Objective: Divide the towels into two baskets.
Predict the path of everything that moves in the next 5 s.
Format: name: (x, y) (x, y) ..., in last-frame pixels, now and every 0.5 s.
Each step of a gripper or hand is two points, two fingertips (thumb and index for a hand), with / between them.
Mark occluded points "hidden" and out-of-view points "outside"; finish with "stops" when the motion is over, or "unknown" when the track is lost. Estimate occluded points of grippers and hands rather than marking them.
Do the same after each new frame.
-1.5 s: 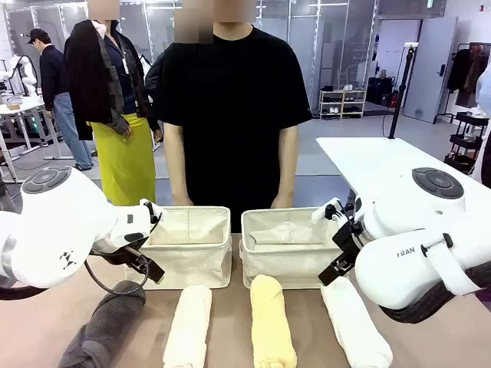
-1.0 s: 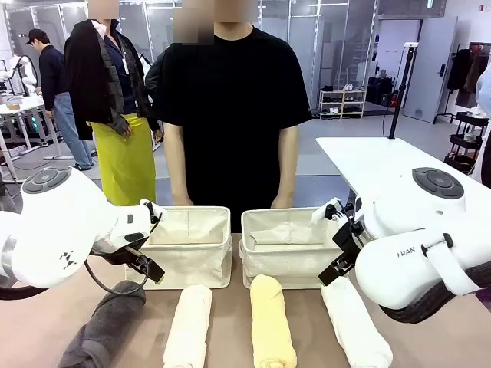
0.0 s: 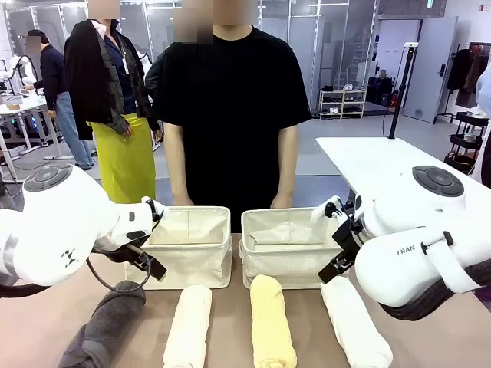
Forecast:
hand on the left: (193, 213)/(186, 225) (193, 213)/(186, 225) (193, 213)/(186, 225) (193, 213)/(186, 225) (193, 213)/(186, 225) (193, 213)/(186, 225) (194, 213)/(188, 225) (206, 212)/(200, 224) (216, 212)/(210, 224) (210, 212)/(204, 225) (194, 211)/(188, 223)
hand on the right: (271, 214)/(277, 226) (271, 214)/(277, 226) (271, 214)/(277, 226) (271, 214)/(277, 226) (271, 214)/(277, 226) (270, 214)/(276, 226) (273, 207)/(279, 219) (291, 183)/(292, 196) (288, 193)/(296, 210) (288, 192)/(296, 210) (283, 191)/(294, 208)
robot's left gripper: (162, 277)/(137, 261) (170, 247)/(145, 233) (145, 220)/(128, 222) (69, 205)/(67, 225) outside outside outside stops
robot's right gripper: (347, 259)/(323, 277) (344, 234)/(319, 250) (359, 230)/(338, 230) (405, 230)/(395, 212) outside outside outside outside outside outside outside

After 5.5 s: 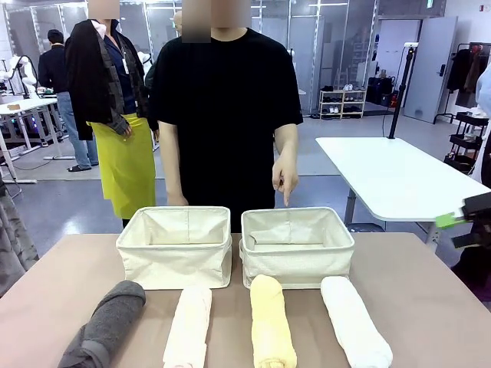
white rolled towel: (355, 323) (355, 323) (355, 323) (354, 324) (351, 327) (350, 328) (352, 327) (352, 327) (351, 311) (347, 258) (337, 222)
robot's right gripper: (452, 242)/(439, 221) (395, 262)/(370, 255) (374, 279)/(344, 278) (371, 295)/(338, 298) (365, 306)/(331, 308) (355, 317)/(331, 318) (350, 316)/(339, 316) (350, 315)/(339, 316) (348, 302)/(338, 303) (351, 252)/(343, 256) (309, 198)/(306, 207)

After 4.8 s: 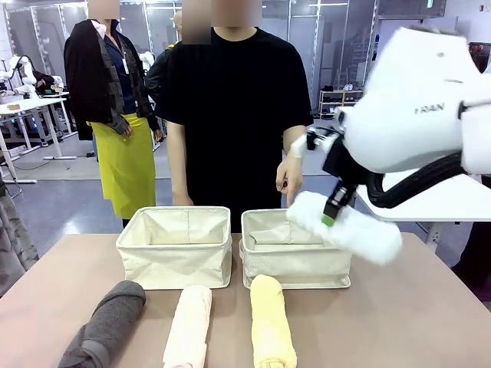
white rolled towel: (344, 227) (325, 215) (305, 203) (302, 209) (298, 219) (290, 233) (285, 242) stops
hand on the right: (279, 191)/(289, 208) (279, 190)/(289, 207) (278, 189)/(288, 207) (278, 191)/(288, 207) (277, 197)/(286, 212) (276, 210)/(283, 222) (276, 214)/(282, 226) stops
robot's right gripper: (330, 212)/(325, 219) (287, 198)/(288, 206) (291, 196)/(291, 204) (288, 199)/(291, 206) (286, 214)/(287, 221) (282, 216)/(284, 231) (283, 211)/(286, 231) (283, 211)/(286, 231) (283, 211)/(286, 231) (286, 205)/(289, 225) (325, 200)/(321, 220)

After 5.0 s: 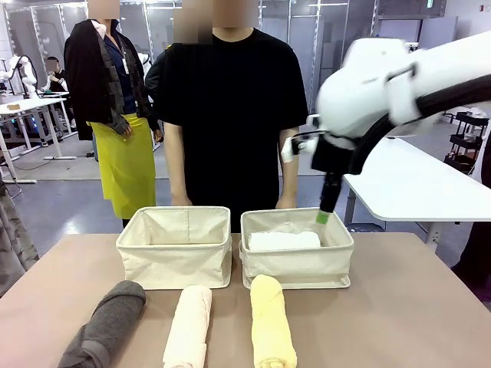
hand on the left: (192, 212)/(186, 225) (192, 212)/(186, 225) (192, 212)/(186, 225) (197, 212)/(190, 225) (202, 212)/(196, 225) (211, 211)/(205, 224) (212, 211)/(206, 223) (201, 211)/(195, 223) (191, 211)/(185, 223) stops
hand on the right: (275, 215)/(282, 226) (275, 215)/(281, 226) (275, 215)/(281, 226) (278, 202)/(281, 213) (282, 186)/(281, 196) (289, 188)/(292, 201) (292, 194)/(297, 209) (288, 192)/(294, 207) (283, 190)/(290, 206) (279, 190)/(288, 207) (278, 192)/(287, 208)
robot's right gripper: (325, 200)/(321, 220) (392, 231)/(388, 236) outside outside outside outside outside (442, 295)/(438, 281) (358, 282)/(332, 268) (302, 314)/(265, 312) (302, 325)/(264, 328)

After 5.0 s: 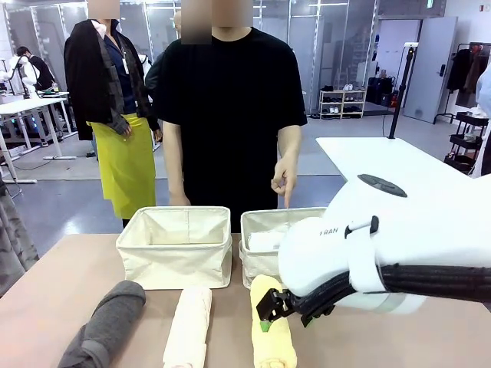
yellow rolled towel: (272, 324) (272, 324) (270, 325) (269, 325) (269, 326) (268, 326) (305, 301) (305, 273) (304, 246) (296, 219) (289, 215)
robot's right gripper: (302, 325)/(264, 328) (302, 325)/(264, 327) (287, 326)/(251, 326) (278, 330)/(249, 329) (267, 330)/(257, 330) (271, 330)/(257, 331) (308, 300)/(299, 311) (315, 275)/(313, 287) (313, 253)/(312, 266) (305, 208)/(307, 218) (292, 208)/(296, 217)

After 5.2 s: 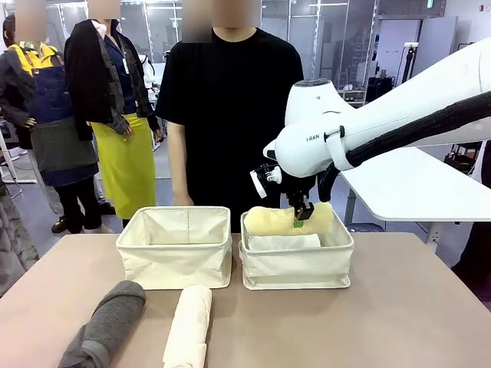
yellow rolled towel: (288, 220) (293, 237) (295, 258) hidden hidden hidden hidden hidden hidden hidden hidden
hand on the right: (281, 192)/(288, 209) (276, 204)/(283, 217) (275, 213)/(281, 224) (274, 215)/(280, 226) (275, 215)/(281, 226) (275, 215)/(281, 226) (275, 215)/(281, 226) (275, 215)/(281, 226) (275, 215)/(281, 226) (275, 215)/(282, 226) (280, 214)/(286, 225)
robot's right gripper: (294, 215)/(297, 223) (297, 217)/(305, 235) (294, 214)/(304, 235) (295, 211)/(303, 233) (294, 212)/(302, 234) (294, 212)/(302, 233) (324, 223)/(329, 241) (431, 259)/(432, 255) outside outside outside

